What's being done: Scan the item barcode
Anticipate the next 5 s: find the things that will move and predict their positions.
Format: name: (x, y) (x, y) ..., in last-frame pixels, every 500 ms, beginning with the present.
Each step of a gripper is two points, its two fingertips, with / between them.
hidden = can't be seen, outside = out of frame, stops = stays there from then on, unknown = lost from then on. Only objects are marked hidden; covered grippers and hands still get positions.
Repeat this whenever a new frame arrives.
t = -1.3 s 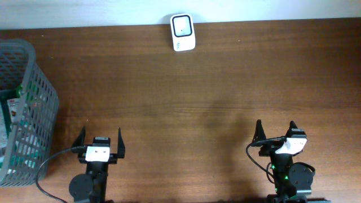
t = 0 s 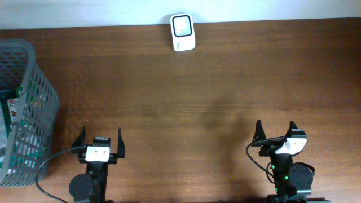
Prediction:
green 3M flat package: (11, 124) (11, 124) (11, 124) (11, 124) (11, 124) (11, 124) (11, 124) (12, 123) (13, 122) hidden (104, 52)
robot's left gripper: (87, 127)/(119, 129) (89, 127)/(120, 130) (87, 123)/(120, 127) (75, 84)/(111, 91) (78, 58)/(111, 63) outside outside outside/(12, 127) (3, 128)/(13, 118) (18, 117)/(18, 117) outside

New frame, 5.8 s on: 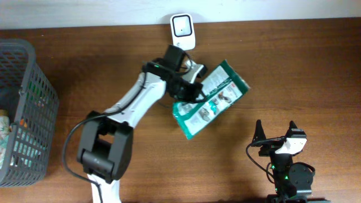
green 3M flat package: (211, 99) (225, 109) (228, 111) stops
mint green wipes packet: (16, 144) (16, 144) hidden (16, 144) (16, 144) (11, 140) (34, 105) (112, 80) (162, 109) stops
robot's left gripper: (207, 99)/(207, 99) (210, 101)/(234, 100) (35, 55)/(64, 42) outside/(5, 129) (16, 160)/(26, 142) (21, 149)/(21, 149) outside (131, 80)/(131, 80) (151, 100)/(169, 99) outside (9, 105)/(32, 88)

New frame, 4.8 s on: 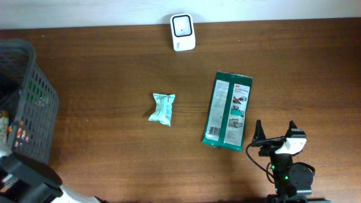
jar with green lid: (34, 95) (34, 95) (33, 94) (24, 74) (31, 57) (81, 83) (111, 98) (131, 94) (161, 90) (167, 90) (167, 90)
robot's left gripper: outside/(15, 84) (20, 100)/(41, 88) (26, 94)/(42, 87) outside/(8, 54) (49, 32)/(70, 29) (95, 61)/(115, 58) (82, 92)/(90, 90) (109, 96)/(112, 95) (138, 87)/(146, 87) outside/(28, 40) (3, 136)/(20, 120)

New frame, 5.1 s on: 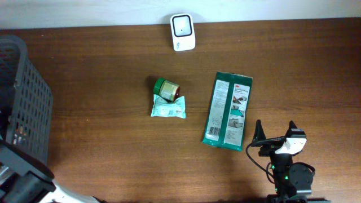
small orange tissue pack: (15, 131) (15, 131) (62, 38) hidden (194, 100) stops
white tube with gold cap: hidden hidden hidden (1, 137) (1, 137) hidden hidden hidden hidden hidden (126, 71)
robot's left gripper: (4, 136)/(20, 122) (20, 134)/(20, 133) (68, 44)/(68, 44) (181, 96)/(182, 96) (171, 79)/(193, 88) outside/(3, 79) outside outside/(12, 138) outside/(0, 143) outside (153, 87)/(154, 87)

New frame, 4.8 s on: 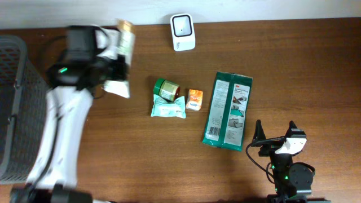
mint green wipes packet: (168, 107) (168, 107) (174, 108) stops
small orange tissue pack: (194, 100) (194, 100) (196, 99) (197, 99) (197, 99) (197, 99) (197, 99) (197, 99) (199, 98) (203, 95) (211, 90)
white tube with gold cap: (121, 60) (134, 87) (149, 104) (153, 106) stops
robot's left gripper: (122, 63)/(123, 63) (146, 91)/(147, 91) (144, 107)/(167, 103) (96, 78)/(120, 75) (88, 76)/(112, 75) stops
robot's right gripper: (259, 121)/(288, 122) (259, 121)/(288, 122) (259, 121)/(288, 122) (259, 121)/(288, 122) (243, 126)/(270, 117) (230, 94)/(251, 85) (196, 81)/(211, 77) (201, 100)/(212, 102) (198, 105)/(199, 105) (209, 99)/(209, 99) (212, 92)/(212, 92)

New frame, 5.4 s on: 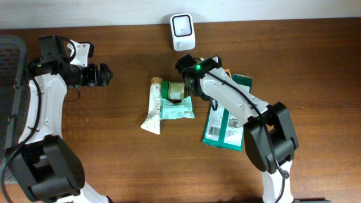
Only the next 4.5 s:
mint green wipes packet: (177, 109) (177, 109) (177, 109) (177, 109) (175, 114) stops
small orange tissue pack: (225, 78) hidden (209, 100) (207, 102) (206, 90) (207, 70) (197, 64) hidden hidden (218, 18)
robot's right gripper: (229, 87)/(229, 87) (210, 107)/(214, 105) (207, 93)/(218, 89) (211, 102)/(215, 100) (202, 101)/(202, 101) (210, 73)/(210, 74) (212, 63)/(212, 63) (194, 20)/(194, 20) (189, 26)/(189, 26) (228, 17)/(228, 16)

